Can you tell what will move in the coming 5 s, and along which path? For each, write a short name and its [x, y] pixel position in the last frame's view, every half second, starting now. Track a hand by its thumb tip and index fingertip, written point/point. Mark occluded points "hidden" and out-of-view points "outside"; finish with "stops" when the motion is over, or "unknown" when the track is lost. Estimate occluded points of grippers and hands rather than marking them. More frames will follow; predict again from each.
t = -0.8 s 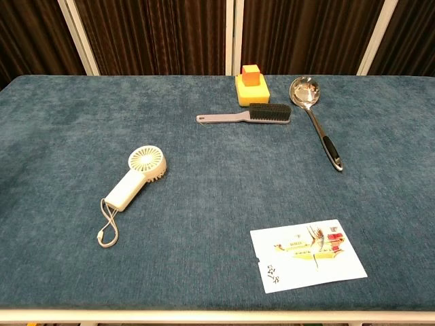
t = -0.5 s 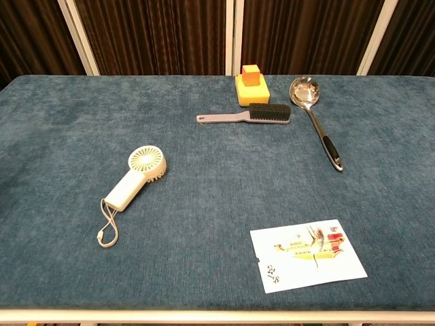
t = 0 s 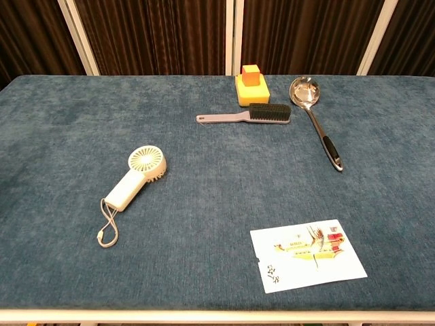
five-fingered robot hand: outside outside [31, 192]/[71, 146] [66, 202]/[104, 162] [90, 206]/[127, 169] [95, 206]/[132, 170] [97, 206]/[133, 170] [99, 209]/[134, 173] [102, 211]/[137, 177] [89, 189]/[124, 151] [67, 156]/[102, 112]

